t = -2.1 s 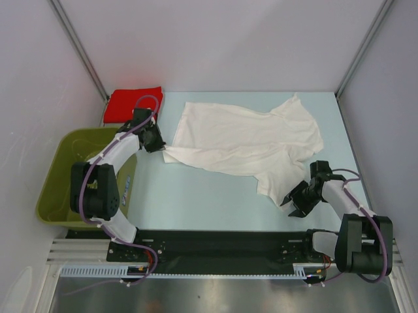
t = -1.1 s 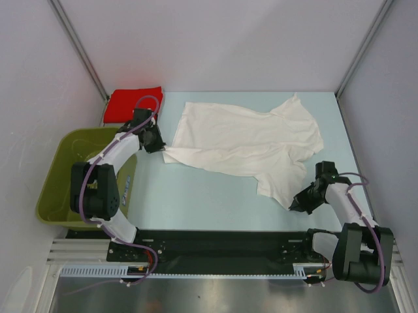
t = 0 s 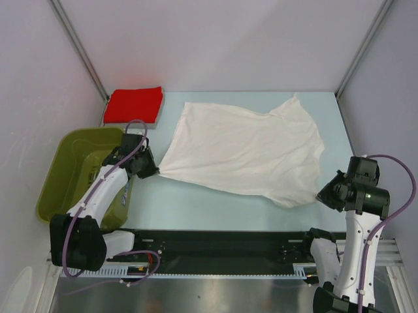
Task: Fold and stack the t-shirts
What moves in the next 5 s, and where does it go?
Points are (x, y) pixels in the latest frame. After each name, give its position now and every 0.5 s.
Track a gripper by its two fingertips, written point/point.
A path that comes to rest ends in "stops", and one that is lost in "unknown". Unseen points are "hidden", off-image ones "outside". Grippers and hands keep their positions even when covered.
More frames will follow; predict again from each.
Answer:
white t-shirt: (249, 150) (247, 153) (247, 153) (248, 153) (249, 152) (248, 145) (249, 143) stops
robot's left gripper: (158, 172)/(158, 172) (157, 177)/(157, 177) (158, 176)/(158, 176) (159, 176)/(159, 176) (160, 172)/(160, 172) (167, 155)/(167, 155) (171, 147)/(171, 147) (171, 141)/(171, 141) (170, 142)/(170, 142) (164, 144)/(172, 141) (166, 156)/(172, 153)
robot's right gripper: (319, 197)/(319, 197) (313, 197)/(313, 197) (305, 188)/(305, 188) (294, 195)/(294, 195) (306, 190)/(306, 190) (311, 149)/(311, 149) (312, 141)/(312, 141) (314, 138)/(314, 138) (312, 142)/(312, 142) (306, 133)/(315, 140) (303, 173)/(316, 182)

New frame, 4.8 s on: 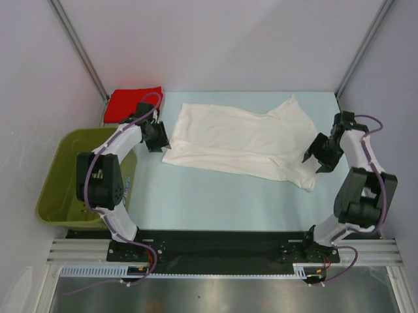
robot's left gripper: (162, 151)/(169, 148) (170, 159)/(175, 157) (171, 163)/(175, 162) (171, 163)/(174, 162) (171, 163)/(174, 162) (171, 163)/(174, 162) (171, 163)/(174, 162) (170, 163)/(174, 162) (168, 164)/(172, 163) (165, 159)/(171, 157) (185, 160)/(192, 158)
robot's right gripper: (304, 162)/(317, 171) (305, 177)/(318, 186) (310, 182)/(317, 186) (323, 184)/(323, 184) (314, 180)/(322, 185) (314, 186)/(315, 186) (330, 187)/(330, 187) (320, 169)/(320, 169) (325, 186)/(334, 190) (314, 152)/(328, 163) (306, 150)/(310, 155)

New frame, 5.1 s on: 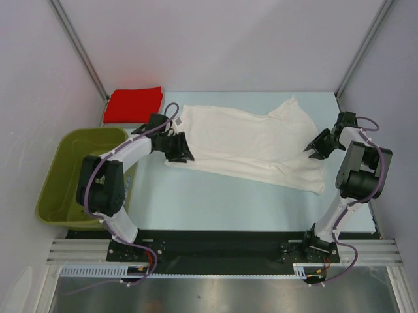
robot's left gripper: (187, 161)/(193, 159) (202, 162)/(208, 160) (203, 164)/(208, 163) (203, 166)/(208, 164) (196, 161)/(202, 159) (184, 158)/(190, 154) (185, 160)/(190, 156) (182, 160)/(188, 156) (178, 160)/(183, 156) (173, 148)/(180, 145) (172, 142)/(181, 138)
robot's right gripper: (305, 151)/(310, 156) (305, 154)/(307, 156) (301, 141)/(301, 141) (298, 137)/(298, 137) (300, 138)/(305, 144) (315, 155)/(329, 169) (313, 175)/(324, 185) (319, 187)/(323, 189) (323, 178)/(338, 188) (290, 154)/(302, 163) (287, 159)/(294, 166)

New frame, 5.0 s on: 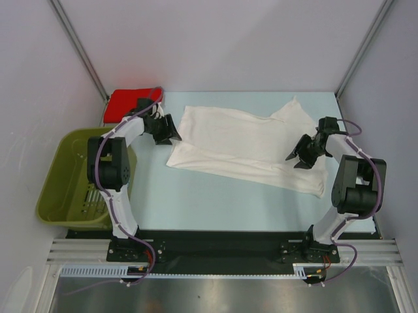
robot's left gripper: (172, 143)/(181, 139) (177, 146)/(182, 144) (177, 145)/(183, 142) (179, 142)/(179, 142) (178, 142)/(178, 142) (177, 141)/(177, 141) (176, 143)/(176, 143) (168, 146)/(175, 143) (182, 153)/(189, 151) (182, 159)/(188, 157) (180, 161)/(185, 159)
robot's right gripper: (287, 159)/(295, 166) (287, 162)/(293, 167) (290, 162)/(296, 168) (289, 164)/(295, 169) (289, 163)/(291, 165) (287, 151)/(287, 151) (287, 147)/(287, 147) (294, 144)/(304, 154) (310, 174)/(315, 180) (312, 189)/(312, 189) (325, 190)/(326, 191)

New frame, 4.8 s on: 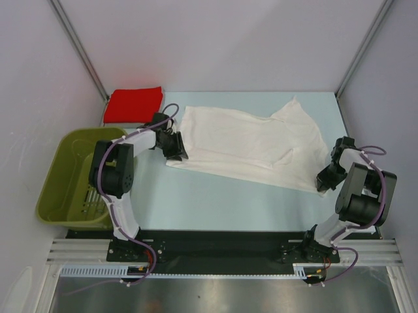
robot's left gripper: (181, 160)/(187, 158) (174, 165)/(180, 163) (174, 160)/(180, 158) (177, 154)/(183, 152) (180, 151)/(185, 148) (171, 151)/(177, 148) (170, 136)/(177, 132) (165, 166)/(176, 160) (164, 174)/(175, 167) (167, 166)/(172, 161) (169, 163)/(169, 163)
robot's right gripper: (321, 190)/(321, 190) (311, 166)/(321, 175) (294, 163)/(295, 164) (278, 149)/(278, 150) (287, 150)/(288, 151) (269, 154)/(270, 157) (273, 133)/(279, 143) (300, 162)/(312, 178) (309, 185)/(317, 201) (311, 187)/(319, 203) (315, 191)/(319, 198)

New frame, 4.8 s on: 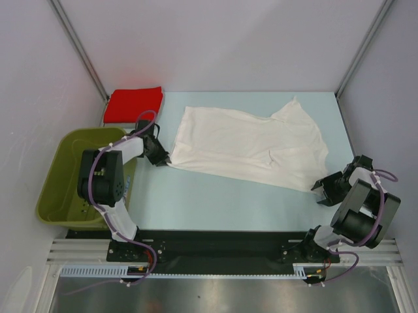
white t-shirt: (254, 145) (254, 148) (253, 158) (253, 165) (253, 165) (253, 165) (253, 165) (253, 165) (254, 165) (253, 166) (251, 170)
robot's left gripper: (167, 164)/(169, 162) (168, 166)/(168, 166) (164, 181)/(164, 181) (155, 193)/(166, 185) (163, 152)/(174, 147) (174, 152)/(183, 148) (177, 148)/(186, 144) (178, 146)/(187, 143) (178, 132)/(189, 128) (176, 127)/(186, 124) (174, 135)/(183, 131)
robot's right gripper: (313, 190)/(319, 202) (320, 196)/(320, 196) (329, 204)/(329, 204) (329, 197)/(339, 209) (327, 158)/(343, 174) (295, 111)/(305, 119) (286, 104)/(294, 110) (284, 107)/(289, 111) (288, 109)/(288, 109) (306, 112)/(306, 112) (310, 146)/(310, 146)

